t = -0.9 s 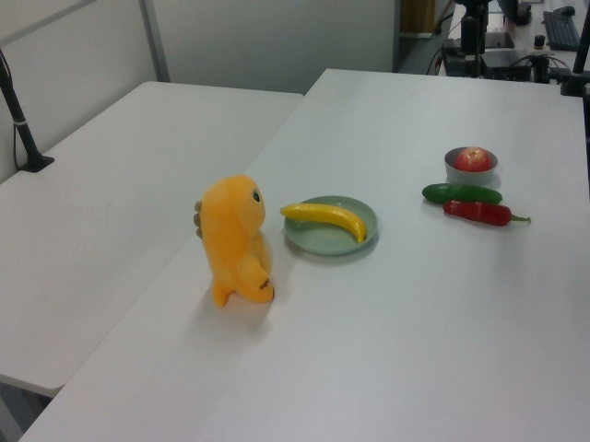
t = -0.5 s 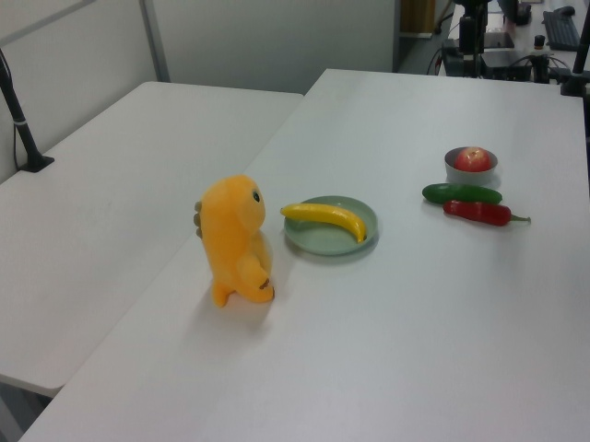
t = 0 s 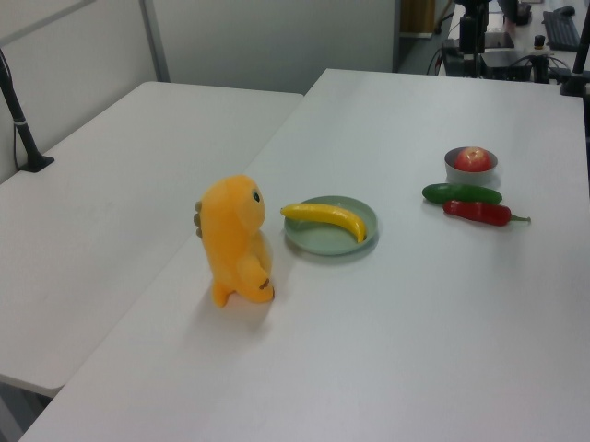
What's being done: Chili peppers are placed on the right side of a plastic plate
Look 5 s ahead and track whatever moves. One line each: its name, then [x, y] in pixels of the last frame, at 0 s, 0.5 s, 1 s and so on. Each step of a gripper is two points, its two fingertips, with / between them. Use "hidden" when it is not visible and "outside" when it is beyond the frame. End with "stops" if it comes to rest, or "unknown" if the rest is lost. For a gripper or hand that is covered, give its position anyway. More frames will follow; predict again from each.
red chili pepper: [482, 213] [482, 213] [482, 213] [482, 213] [482, 213] [482, 213] [482, 213] [482, 213] [482, 214] [479, 218] [471, 192]
gripper: [479, 53]/[471, 71] [480, 51]/[471, 69] [480, 51]/[471, 69] [481, 54]/[472, 72] [496, 87]/[490, 106] [506, 135]/[501, 156] [504, 165]/[496, 188] [495, 193]/[486, 216] [494, 211]/[488, 231] [493, 221]/[489, 233] [490, 201]/[486, 214]

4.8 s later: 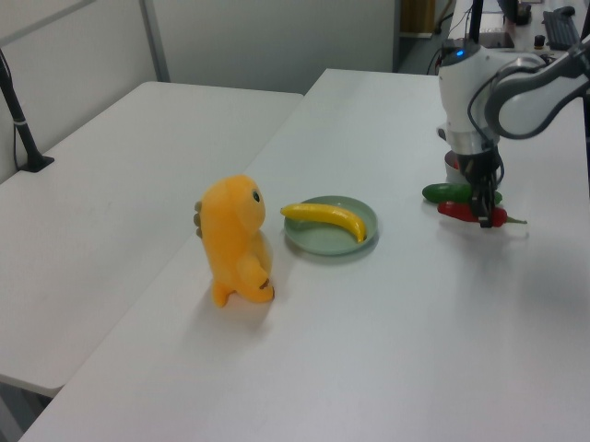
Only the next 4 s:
red chili pepper: [478, 215] [455, 142] [404, 98] [357, 107] [342, 154] [341, 168] [340, 180] stops
gripper: [492, 215]/[488, 227] [474, 147]/[468, 158] [421, 104]/[413, 113] [367, 115]/[358, 124] [353, 159]/[345, 168] [348, 181]/[340, 190] [355, 171]/[339, 190] [364, 137]/[347, 155] [418, 95]/[403, 114]

